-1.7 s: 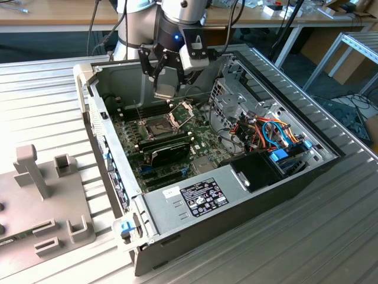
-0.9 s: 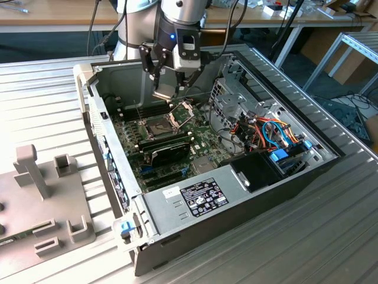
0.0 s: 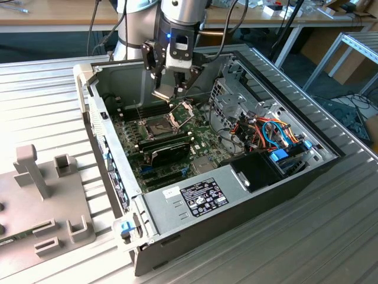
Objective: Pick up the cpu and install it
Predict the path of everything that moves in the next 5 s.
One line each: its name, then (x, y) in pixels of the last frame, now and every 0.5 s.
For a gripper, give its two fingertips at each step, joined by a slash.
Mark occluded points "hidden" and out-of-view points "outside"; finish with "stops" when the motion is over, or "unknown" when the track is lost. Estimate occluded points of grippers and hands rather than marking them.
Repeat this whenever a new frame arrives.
gripper: (174, 97)/(157, 88) (173, 97)/(158, 88) (173, 98)/(159, 88) (172, 99)/(160, 87) (172, 99)/(161, 87) (171, 100)/(162, 87) (170, 100)/(163, 88) (170, 100)/(163, 88) (170, 100)/(163, 88) (170, 102)/(162, 90) (169, 106)/(161, 93)

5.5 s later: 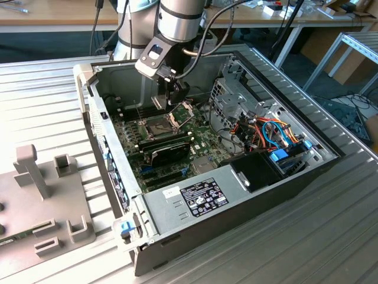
square silver CPU: (162, 102) (161, 105) (161, 108) (161, 111) (160, 113) (160, 115) (160, 117) (161, 118) stops
gripper: (168, 109)/(161, 97) (167, 113)/(160, 100) (167, 117)/(160, 104) (166, 119)/(159, 107) (166, 122)/(159, 109) (165, 123)/(159, 111) (165, 124)/(159, 111) (165, 125)/(158, 113) stops

